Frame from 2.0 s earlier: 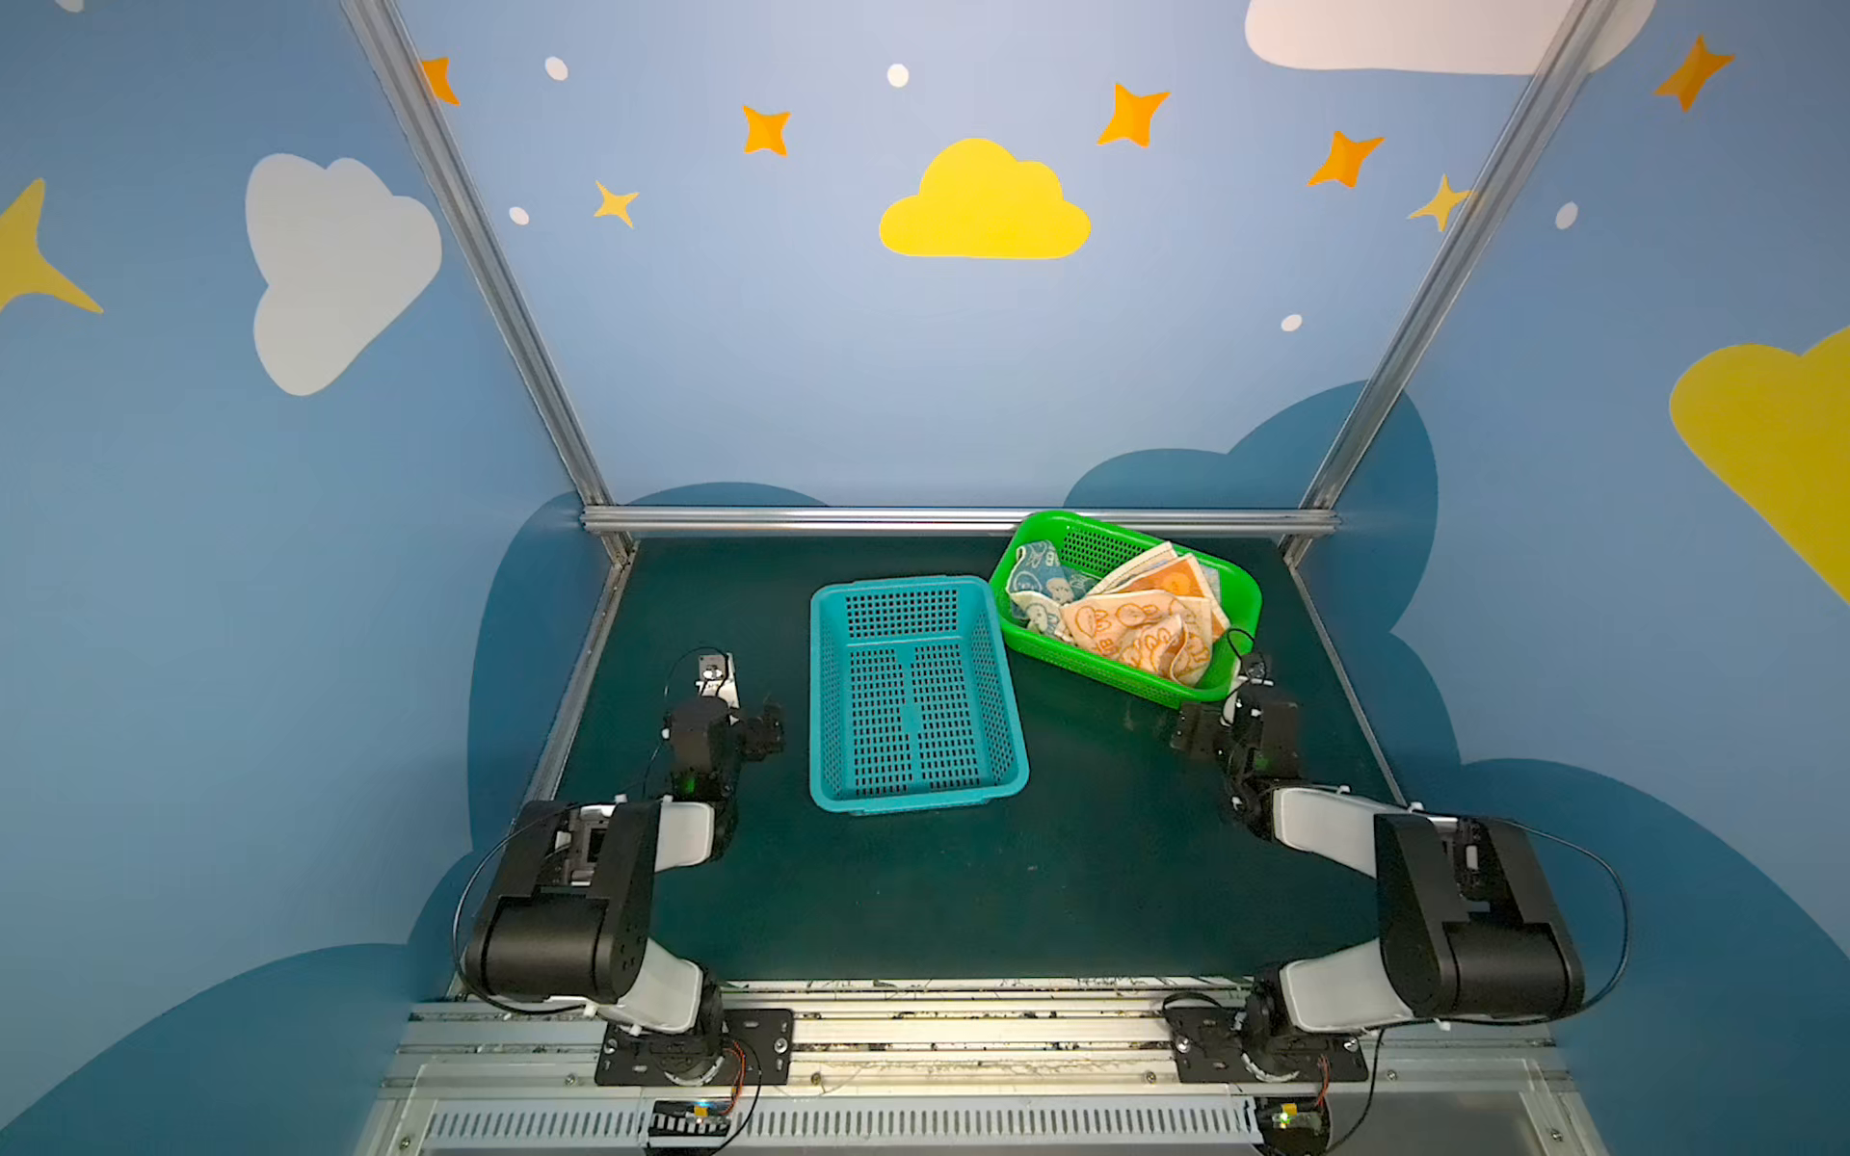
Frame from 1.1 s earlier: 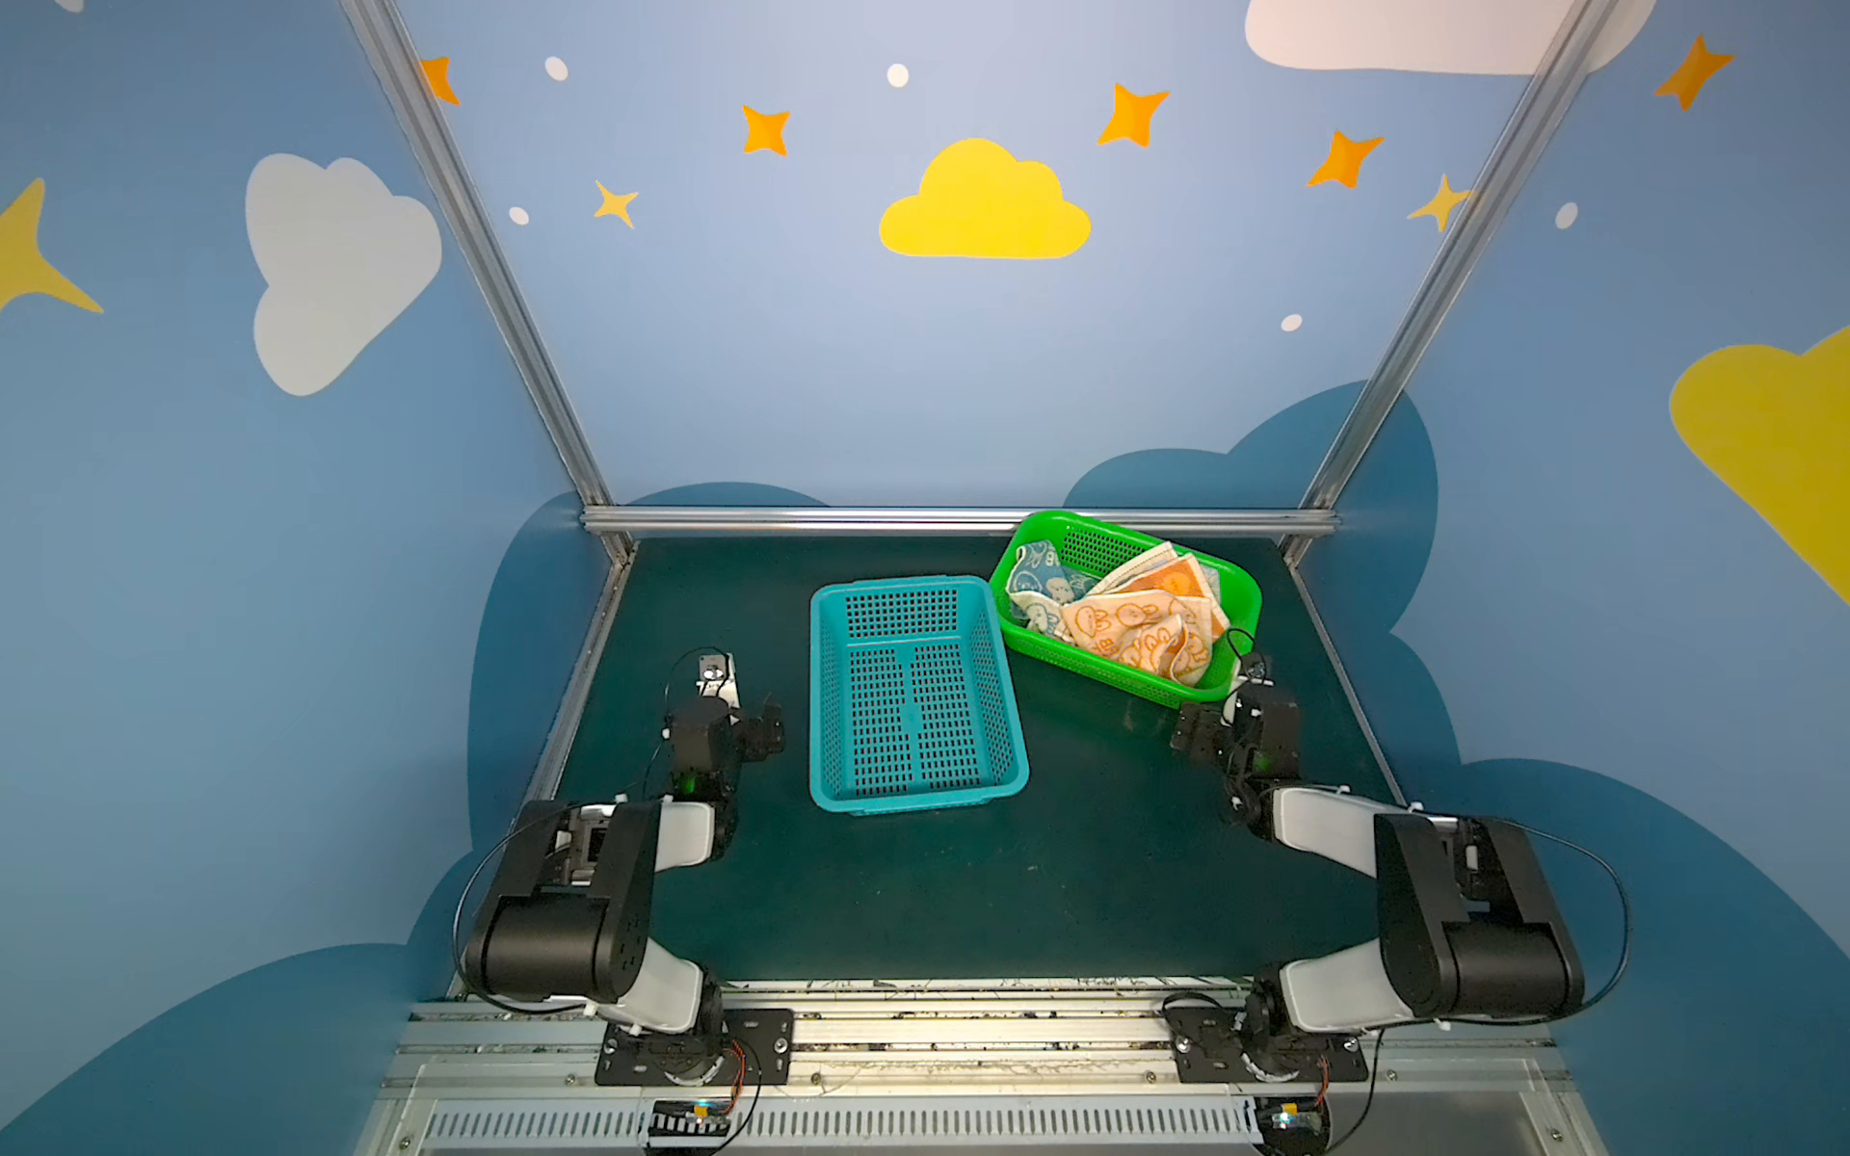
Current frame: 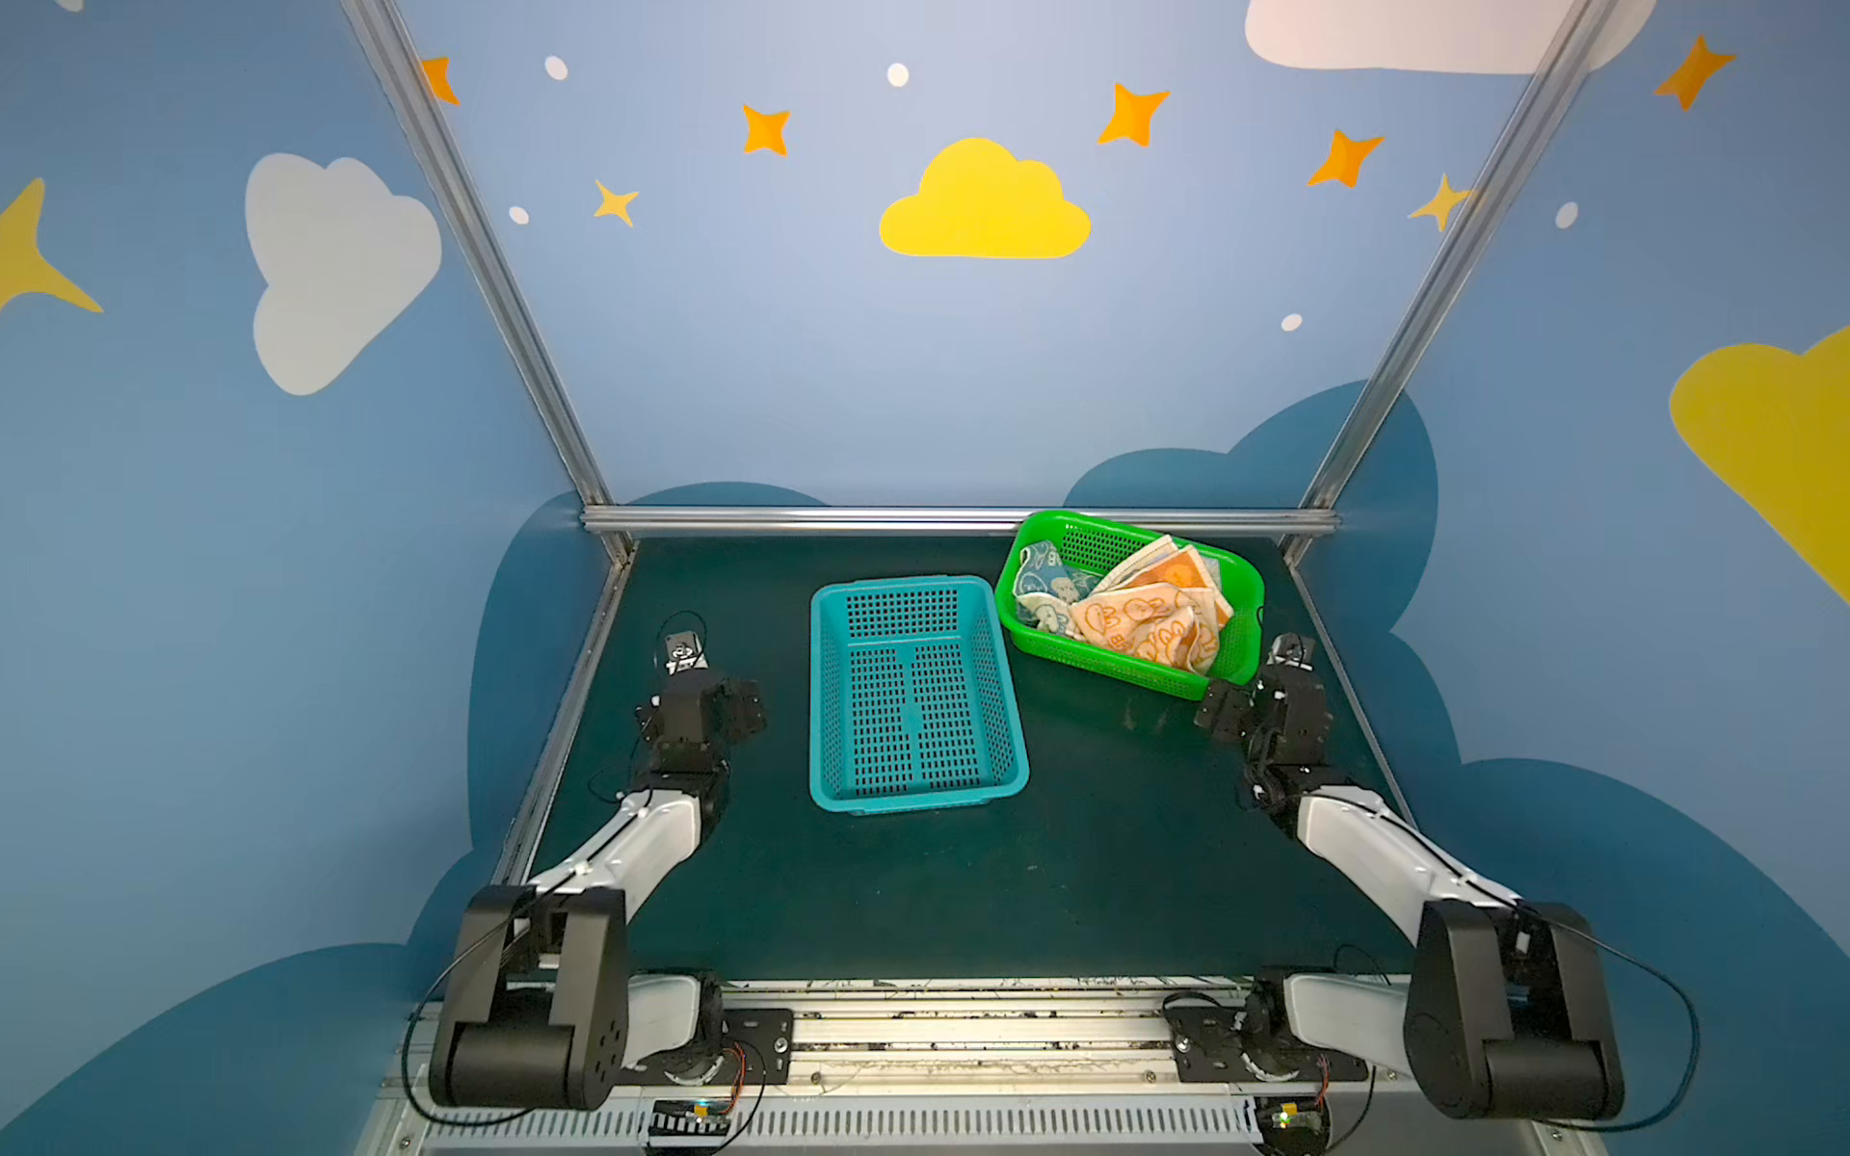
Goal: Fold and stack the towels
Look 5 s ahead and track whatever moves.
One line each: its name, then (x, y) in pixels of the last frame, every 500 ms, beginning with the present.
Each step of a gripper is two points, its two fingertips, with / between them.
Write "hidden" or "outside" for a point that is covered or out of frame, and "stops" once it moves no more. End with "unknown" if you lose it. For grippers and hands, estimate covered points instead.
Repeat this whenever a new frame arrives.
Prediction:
green plastic basket: (1130, 604) (1130, 604) (1130, 604) (1130, 604) (1130, 604) (1131, 605) (1142, 618) (1166, 650) (1162, 656) (1162, 656) (1208, 685)
orange patterned towel: (1148, 624) (1148, 624) (1148, 624) (1148, 624) (1148, 624) (1148, 625) (1157, 639) (1173, 677) (1171, 688) (1173, 688) (1203, 723)
left gripper: (751, 685)/(754, 731) (767, 674)/(776, 722) (879, 651)/(881, 708) (1000, 668)/(990, 723) (1032, 667)/(1016, 722) (1057, 660)/(1040, 711) (1066, 660)/(1049, 709) (1074, 649)/(1062, 701) (1063, 646)/(1058, 698) (1008, 675)/(1005, 727) (996, 685)/(993, 737)
right gripper: (1217, 685)/(1200, 722) (1256, 689)/(1232, 729) (1259, 649)/(1230, 690) (1213, 620)/(1191, 664) (1219, 616)/(1200, 658) (1260, 616)/(1246, 649) (1255, 638)/(1241, 672) (1253, 672)/(1231, 708) (1198, 630)/(1178, 675) (1092, 663)/(1095, 704) (1095, 663)/(1103, 698)

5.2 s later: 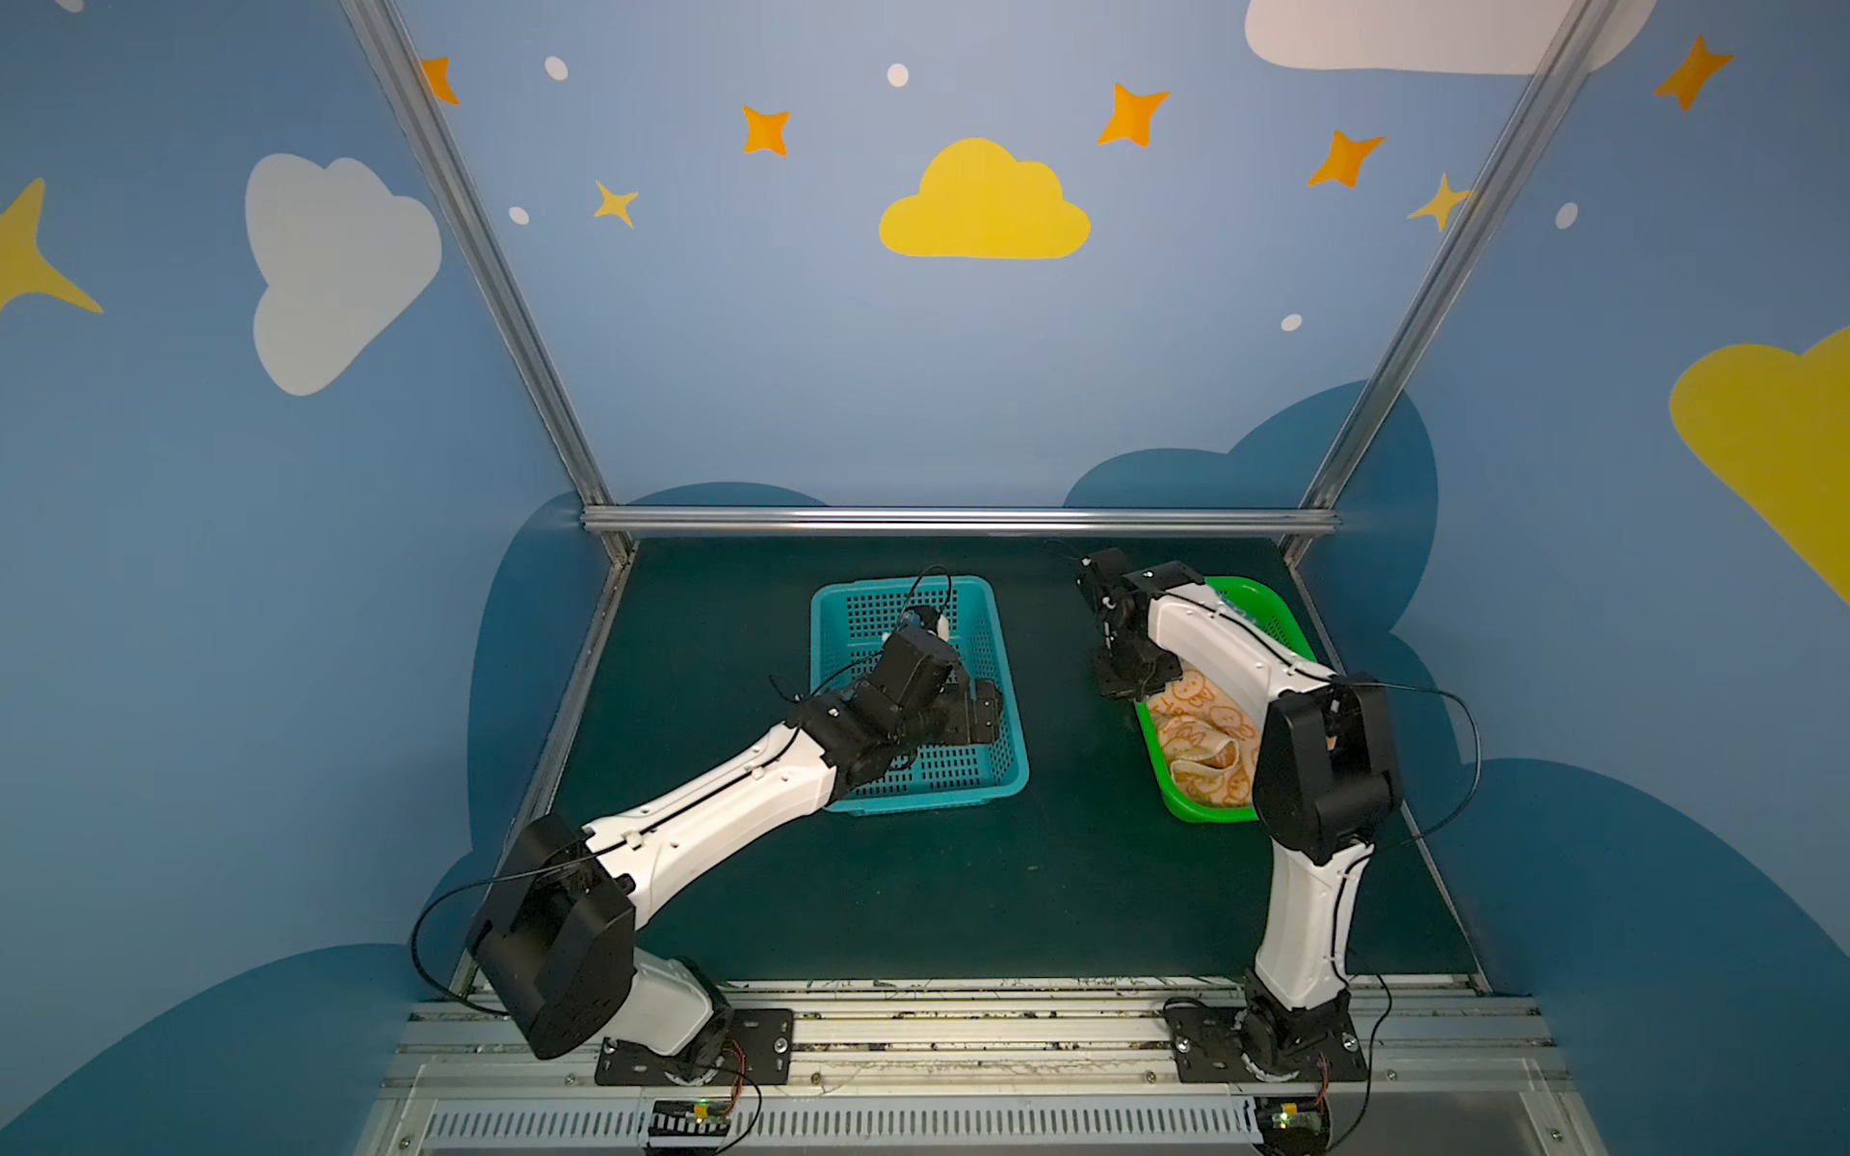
green plastic basket: (1226, 696) (1281, 673) stops
teal plastic basket: (914, 694) (914, 694) (914, 695) (914, 696) (917, 692) (932, 668) (946, 647) (929, 641) (857, 640) (799, 640) (786, 639)
orange patterned towel: (1214, 737) (1252, 711) stops
left gripper: (994, 688)/(991, 740) (994, 688)/(991, 740) (939, 688)/(943, 736) (883, 688)/(894, 732) (854, 688)/(871, 729) (934, 691)/(946, 733) (1006, 695)/(1014, 738) (943, 689)/(955, 731) (860, 703)/(878, 744) (823, 706)/(838, 743) (801, 692)/(809, 727)
right gripper: (1101, 662)/(1110, 694) (1142, 633)/(1148, 665) (1086, 635)/(1093, 671) (1030, 637)/(1038, 677) (999, 636)/(1006, 680) (1063, 625)/(1063, 669) (1110, 621)/(1103, 665) (1046, 639)/(1038, 686) (968, 628)/(964, 674) (901, 613)/(893, 658) (926, 591)/(912, 632)

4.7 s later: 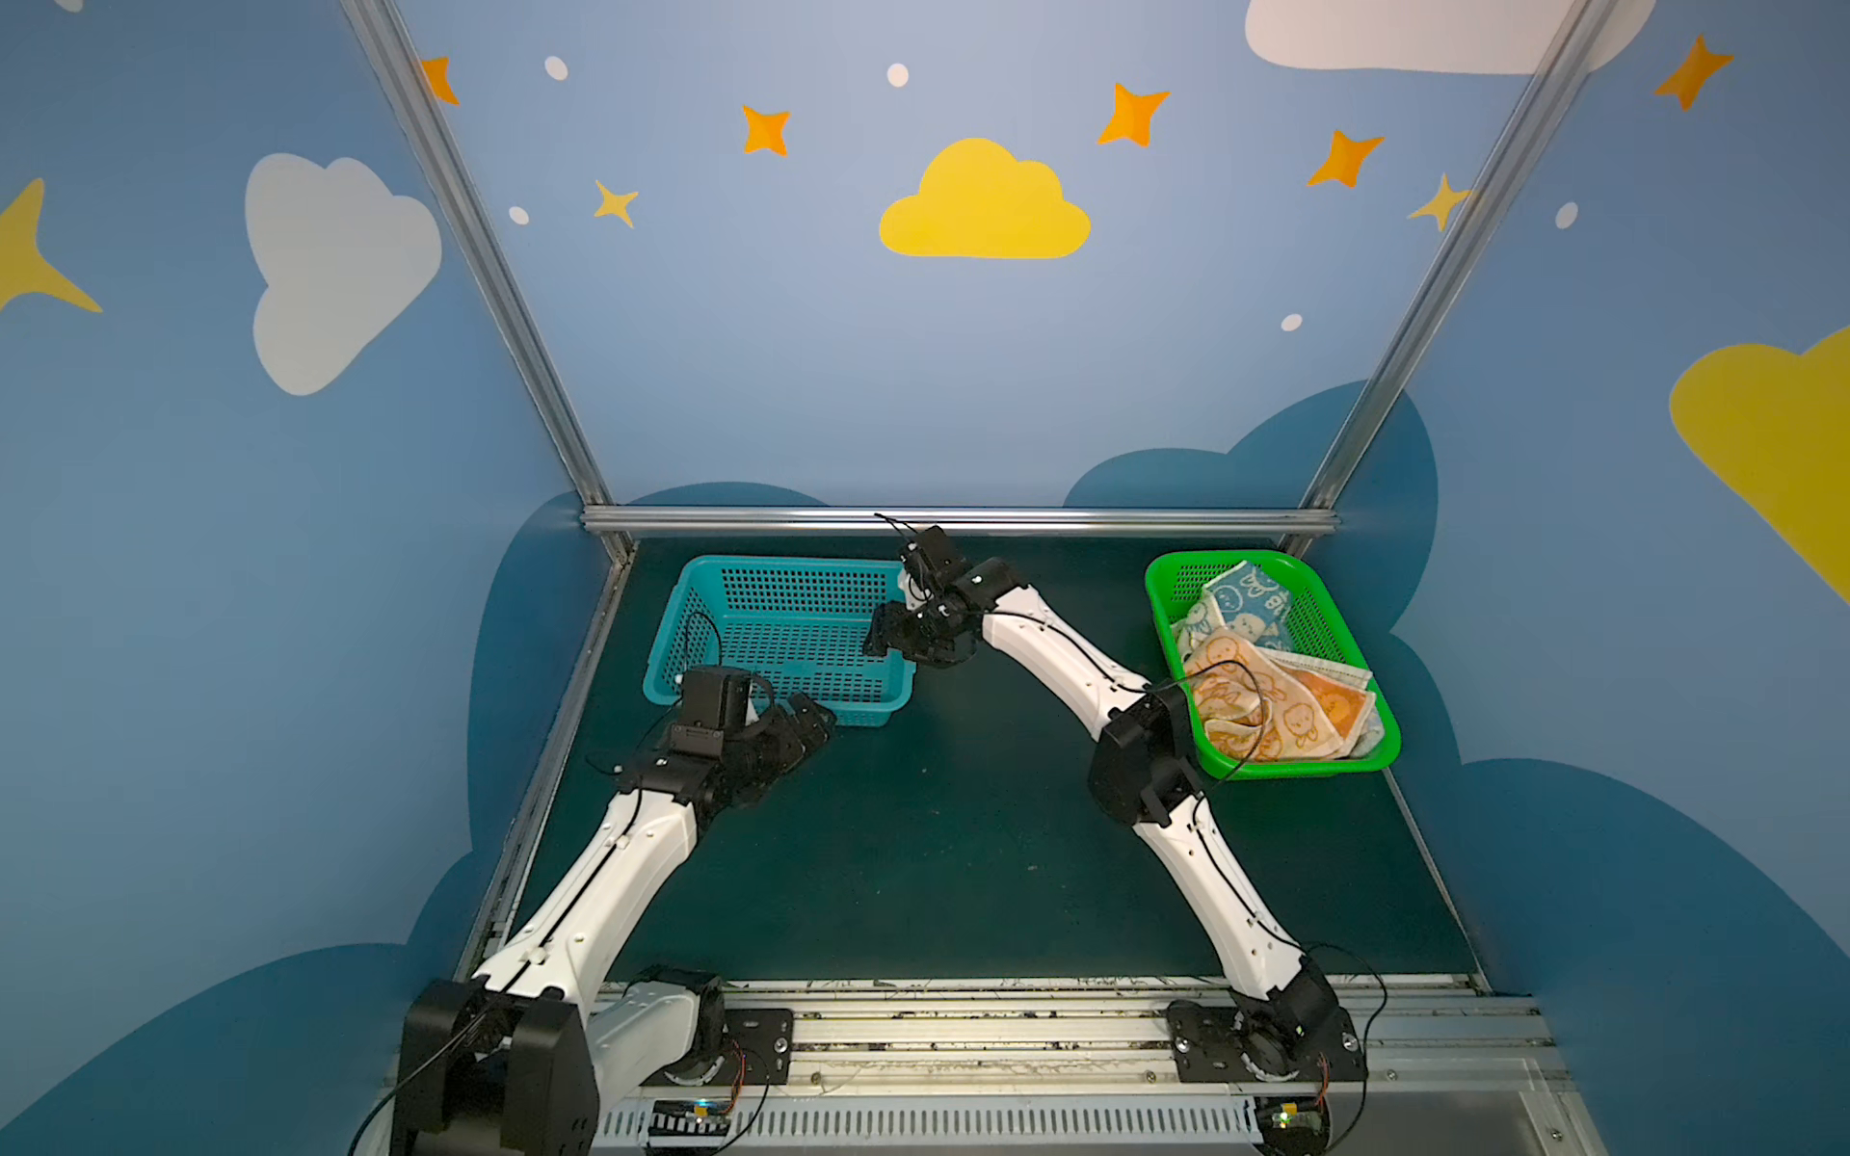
teal plastic basket: (786, 639) (786, 639) (835, 647) (751, 647) (718, 621) stops
orange patterned towel: (1254, 702) (1254, 702) (1254, 702) (1254, 702) (1254, 702) (1254, 702) (1254, 702) (1254, 702) (1256, 703) (1254, 698) (1134, 633)
left gripper: (815, 699)/(827, 734) (792, 688)/(798, 722) (778, 679)/(766, 734) (731, 679)/(720, 743) (722, 667)/(715, 716) (720, 663)/(714, 717) (814, 636)/(821, 683) (993, 657)/(1001, 701) (1124, 731)/(1110, 780) (1100, 727)/(1083, 778) (1015, 679)/(1009, 737)
right gripper: (879, 610)/(867, 653) (957, 578)/(942, 618) (1003, 659)/(1000, 708) (997, 650)/(991, 699) (992, 657)/(987, 707) (1003, 653)/(997, 702) (1117, 631)/(1104, 679) (1241, 622)/(1218, 665) (1255, 643)/(1231, 676) (1215, 632)/(1201, 654) (1099, 555)/(1093, 570)

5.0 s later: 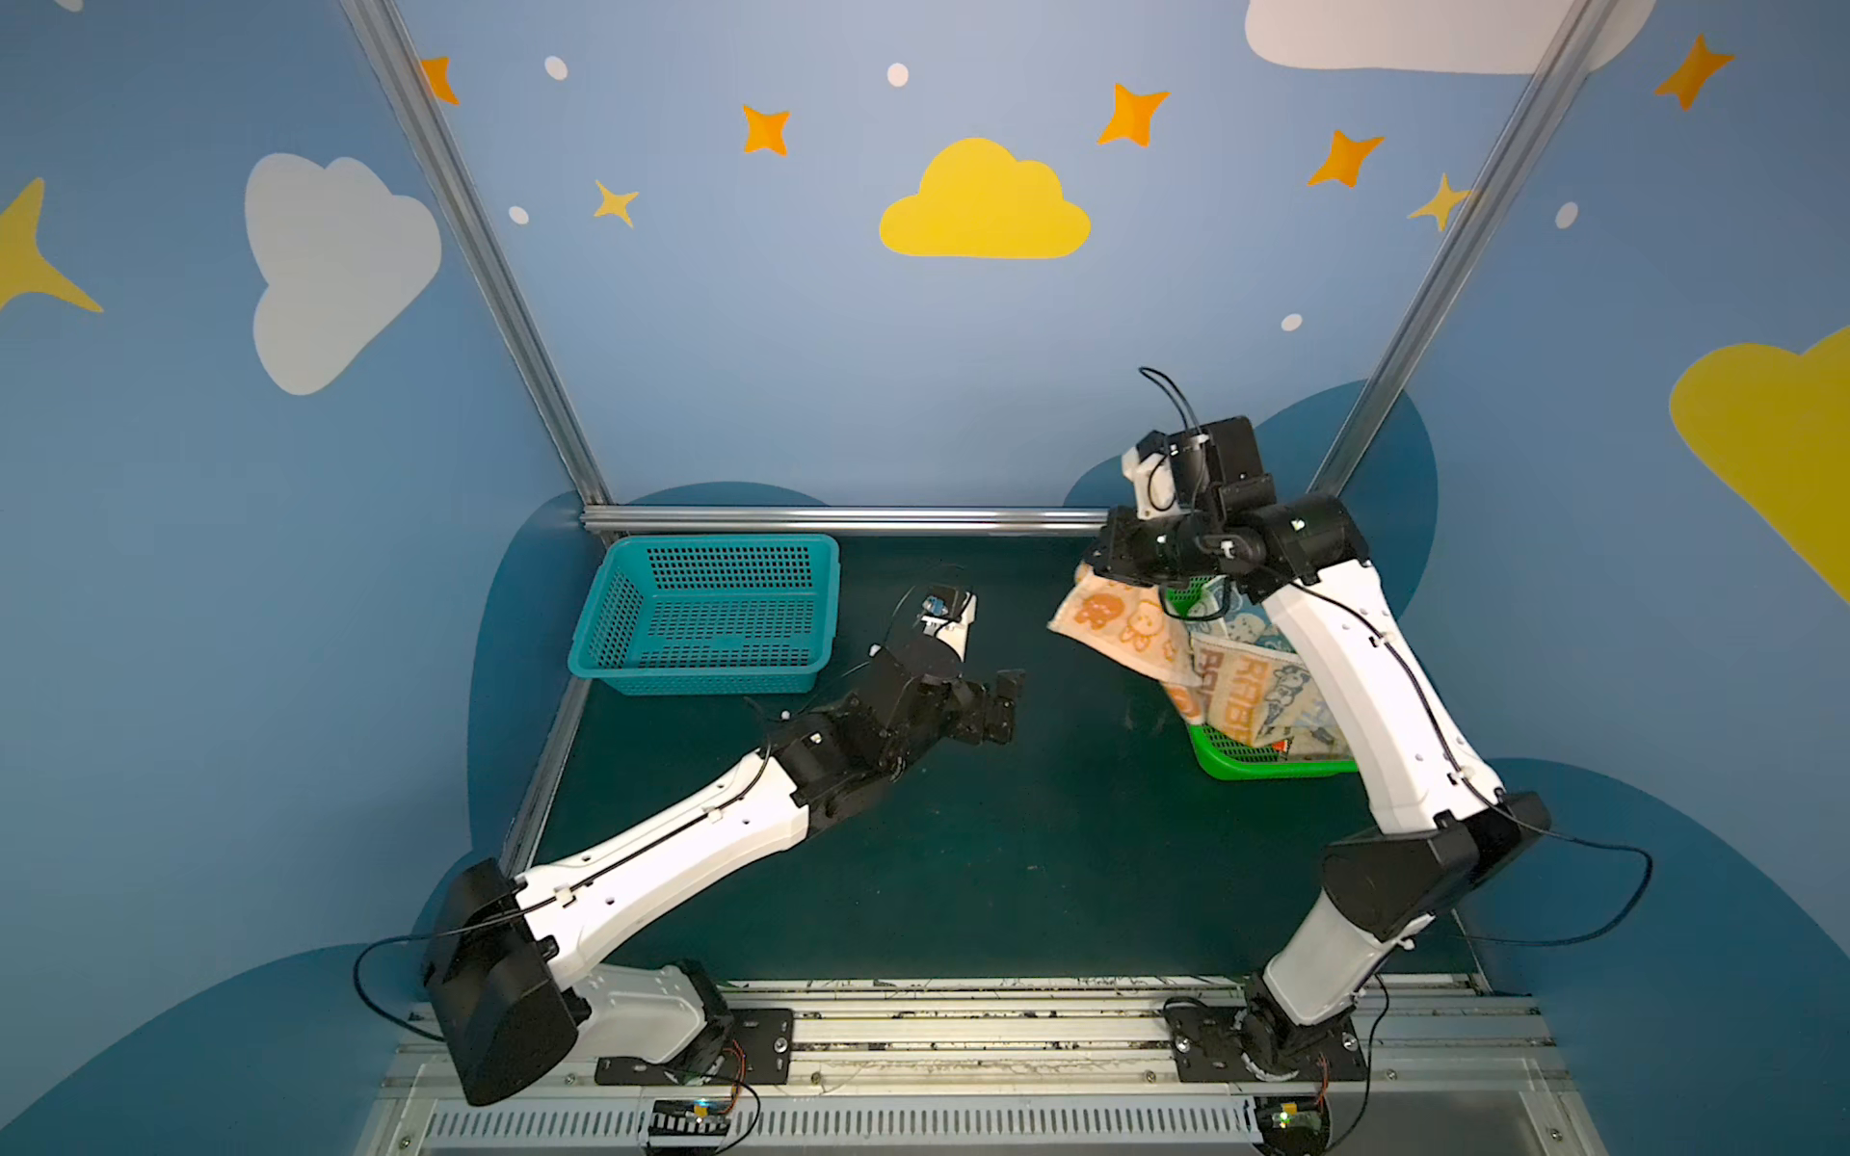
orange patterned towel: (1133, 633) (994, 714) (980, 714) (992, 695) (1001, 679) (1003, 673) (1003, 673) (995, 668) (1005, 692) stops
left gripper: (1015, 679)/(1009, 737) (983, 670)/(983, 728) (925, 694)/(931, 746) (919, 708)/(923, 756) (920, 716)/(923, 762) (922, 717)/(925, 763) (922, 717)/(925, 763) (922, 717)/(928, 763) (936, 717)/(941, 760) (993, 744)/(991, 790) (1014, 789)/(1000, 816)
right gripper: (1099, 555)/(1093, 569) (1081, 587)/(1061, 624) (1006, 668)/(991, 711) (1012, 647)/(998, 690) (1035, 653)/(1021, 699) (1042, 678)/(1034, 722) (1030, 706)/(1032, 741) (1010, 684)/(1013, 700) (1009, 636)/(1012, 651) (1028, 652)/(1031, 666) (1042, 679)/(1045, 698)

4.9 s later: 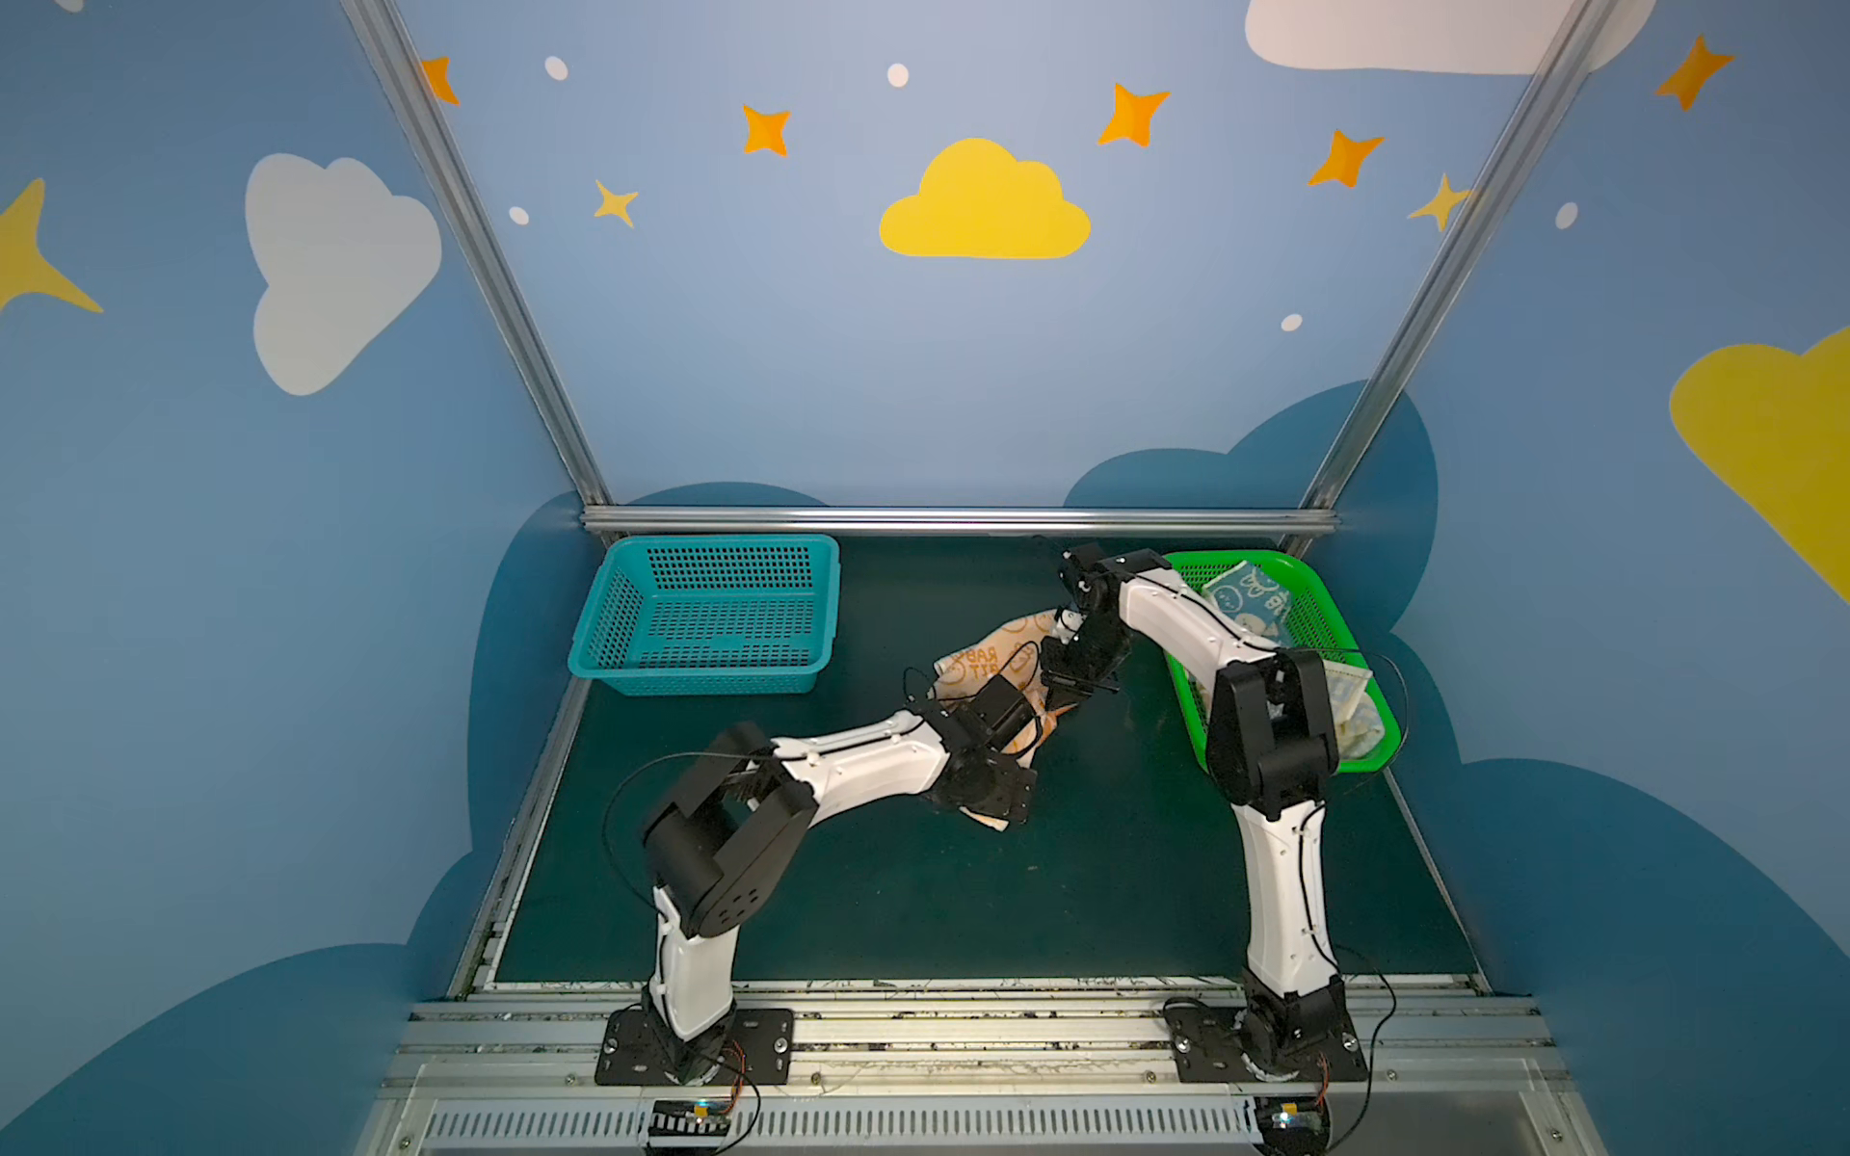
orange patterned towel: (1009, 696) (995, 696) (986, 696) (984, 698) (983, 699) (983, 699) (982, 699) (985, 693) (999, 659) (989, 604) (971, 628)
left gripper: (1026, 792)/(1012, 821) (979, 780)/(967, 802) (942, 783)/(931, 801) (931, 785)/(923, 801) (926, 785)/(920, 800) (927, 784)/(921, 799) (925, 782)/(920, 796) (917, 764)/(912, 777) (911, 656)/(908, 668) (902, 540)/(899, 551) (882, 533)/(879, 544)
right gripper: (1046, 676)/(1049, 694) (1031, 687)/(1034, 709) (1017, 691)/(1017, 728) (1031, 679)/(1023, 724) (1037, 678)/(1025, 728) (1036, 687)/(1024, 739) (1030, 707)/(1022, 748) (1018, 715)/(1018, 736) (1014, 621)/(1017, 635) (1048, 539)/(1051, 551) (1083, 550)/(1086, 561)

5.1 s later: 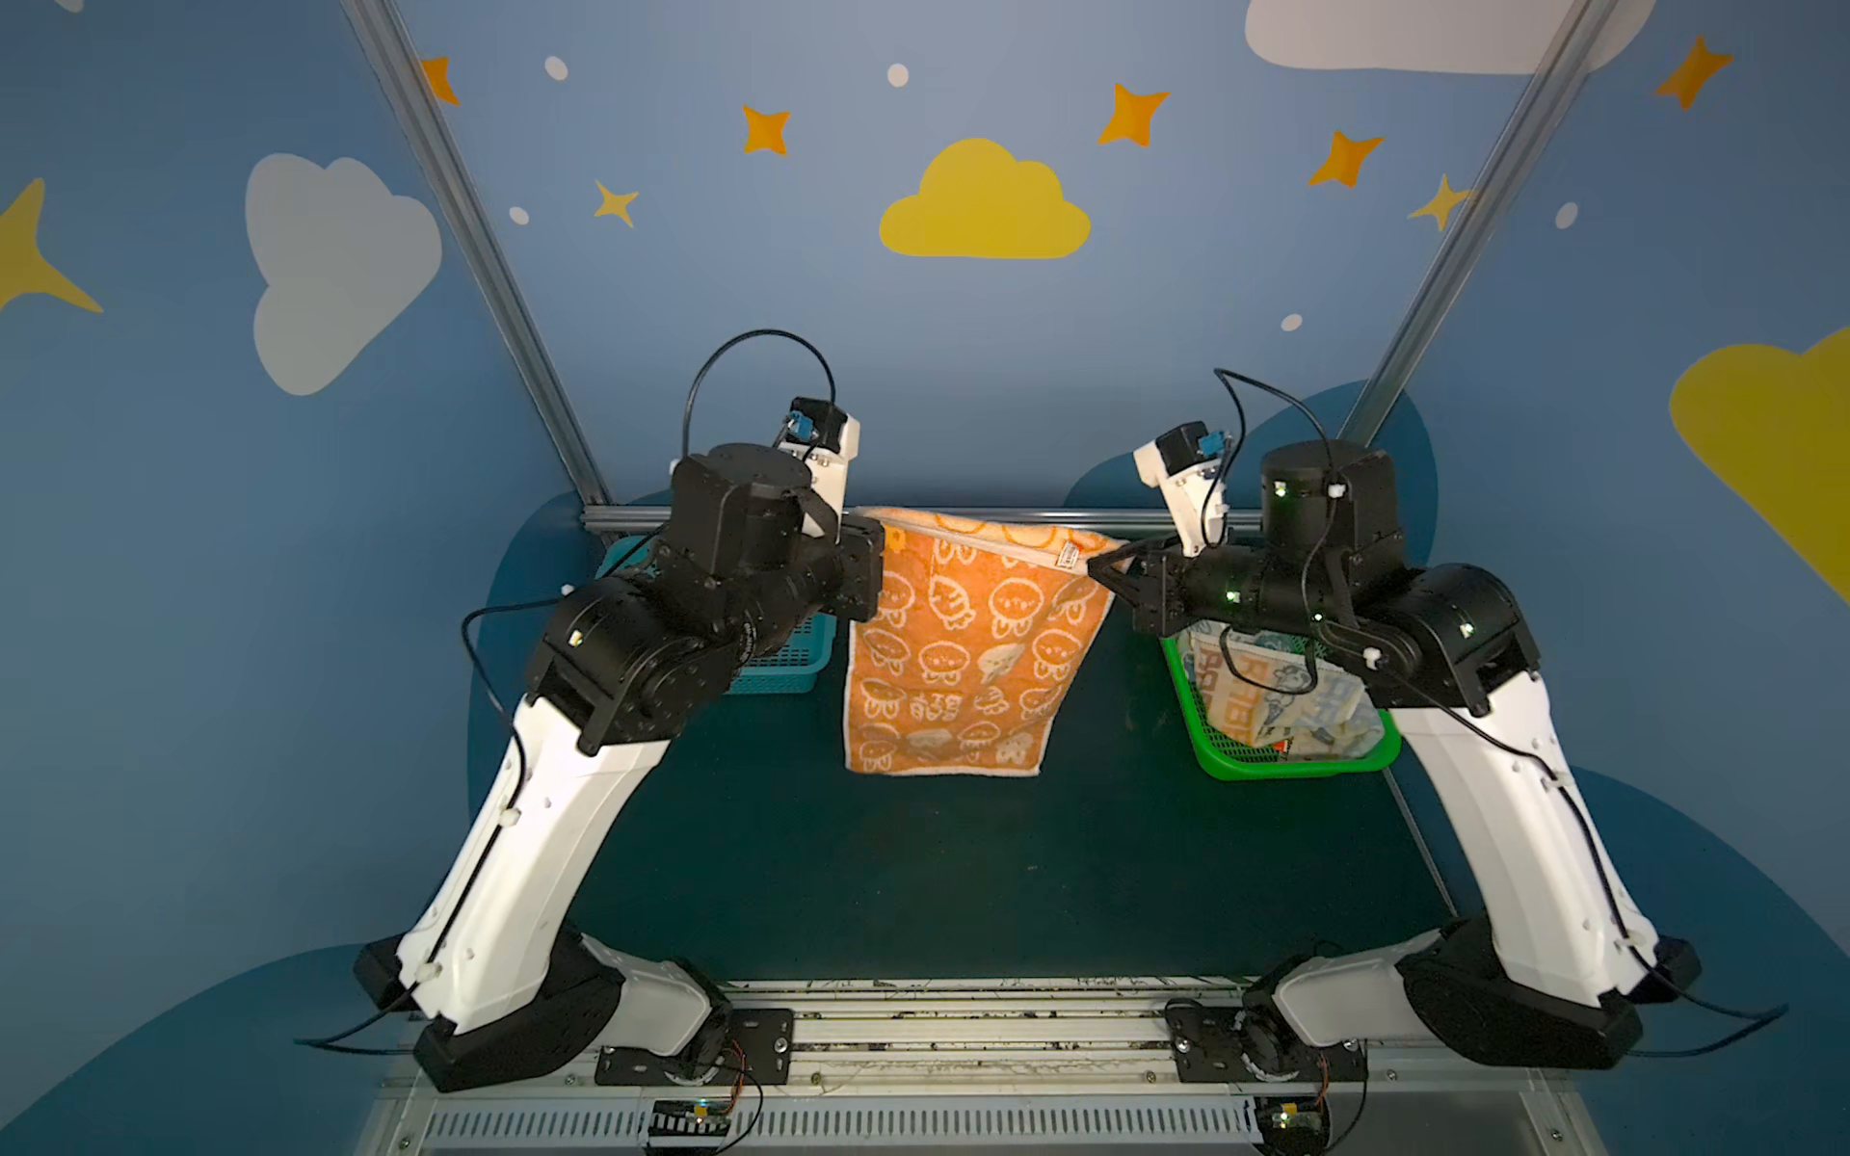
orange patterned towel: (966, 642) (968, 711) (971, 707) (969, 711) (967, 721) (966, 728) stops
left gripper: (876, 540)/(873, 552) (908, 555)/(905, 566) (914, 607)/(911, 618) (915, 669)/(912, 681) (914, 709)/(911, 720) (910, 720)/(907, 731) (906, 754)/(904, 766) (908, 743)/(906, 762) (939, 685)/(939, 729) (947, 676)/(948, 722) (948, 679)/(953, 722)
right gripper: (1093, 561)/(1096, 572) (1046, 575)/(1049, 587) (1042, 612)/(1045, 624) (1037, 684)/(1038, 695) (1033, 737)/(1033, 749) (1032, 754)/(1032, 766) (1034, 790)/(1034, 804) (1042, 785)/(1040, 815) (1036, 750)/(1024, 801) (1025, 736)/(1006, 786) (1015, 732)/(991, 778)

